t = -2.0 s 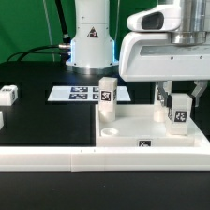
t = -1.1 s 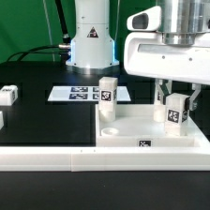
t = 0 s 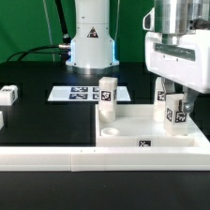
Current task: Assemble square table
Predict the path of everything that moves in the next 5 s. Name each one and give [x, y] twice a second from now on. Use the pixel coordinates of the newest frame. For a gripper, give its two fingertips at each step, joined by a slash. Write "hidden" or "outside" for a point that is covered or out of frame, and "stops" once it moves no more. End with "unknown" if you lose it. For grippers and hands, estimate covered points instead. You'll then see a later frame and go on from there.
gripper: [173, 104]/[183, 109] [162, 102]/[194, 110] [158, 104]/[197, 108] [157, 106]/[196, 106] [157, 107]/[195, 105] [157, 106]/[196, 106] [164, 105]/[188, 107] [167, 106]/[185, 107] [170, 104]/[186, 107] [173, 104]/[183, 108] [168, 101]/[192, 109]

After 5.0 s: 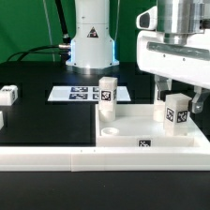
white square tabletop: [144, 127] [144, 127] [144, 127] [144, 127] [142, 127] [141, 126] [138, 126] [136, 125] [135, 125] stops
white table leg: [178, 115] [178, 115] [178, 115] [178, 115] [176, 115] [175, 115] [172, 115] [170, 115] [169, 115] stops
gripper: [168, 101]/[192, 109] [164, 102]/[202, 107] [160, 104]/[200, 106] [159, 106]/[196, 105] [160, 107]/[192, 104] [168, 106]/[184, 105] [167, 105]/[185, 106] [159, 105]/[176, 107] [148, 85]/[188, 87] [107, 78]/[147, 78] [89, 80]/[129, 81]

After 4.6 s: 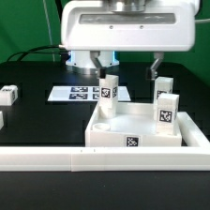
gripper: [99, 79]/[139, 79] [89, 80]/[129, 81] [55, 86]/[93, 88] [14, 87]/[52, 88] outside/[30, 89] outside/[10, 88] outside/[13, 89] outside/[11, 89] outside/[14, 89] outside/[14, 88] outside/[16, 88]

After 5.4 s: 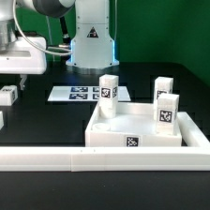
white table leg: [8, 95] [8, 95] [8, 95] [8, 95] [8, 95] [8, 95] [23, 84] [27, 80] [34, 78] [40, 76] [39, 77]
gripper: outside/[16, 90] outside/[22, 94] outside/[20, 90] outside/[19, 93] outside/[15, 97] [2, 98]/[13, 97] [18, 84]/[30, 84] [22, 81]/[34, 80] [25, 84]/[37, 84] [37, 78]/[50, 78] [26, 80]/[40, 81]

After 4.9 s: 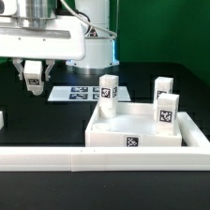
white table leg: [34, 77] [59, 77] [77, 77] [85, 80] [92, 81] [97, 83] [101, 84] [98, 85] [88, 90] [88, 94] [97, 97]
gripper: [26, 80]/[40, 81] [47, 78]/[61, 78] [65, 79]/[80, 79] [75, 81]/[90, 81] [90, 83]/[106, 83] [78, 81]/[94, 83] [91, 83]/[107, 85] [90, 84]/[106, 86] [78, 90]/[95, 90] [78, 94]/[95, 94] [93, 98]/[110, 98]

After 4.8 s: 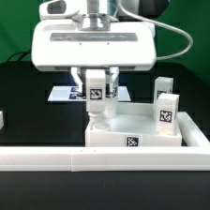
white square tabletop: [134, 125] [134, 125] [134, 125] [133, 125] [132, 125] stops
white table leg: [167, 115] [167, 114] [167, 114] [166, 114] [165, 114] stops
white table leg: [96, 94] [99, 101] [103, 107] [102, 106] [100, 106] [98, 106] stops
gripper: [87, 96]/[104, 96] [94, 102]/[110, 102] [94, 108]/[110, 107] [94, 108]/[109, 108] [92, 108]/[108, 108] [90, 108]/[106, 108] [90, 108]/[106, 108] [77, 107]/[114, 106] [74, 92]/[113, 89] [75, 93]/[114, 90] [83, 98]/[121, 91]

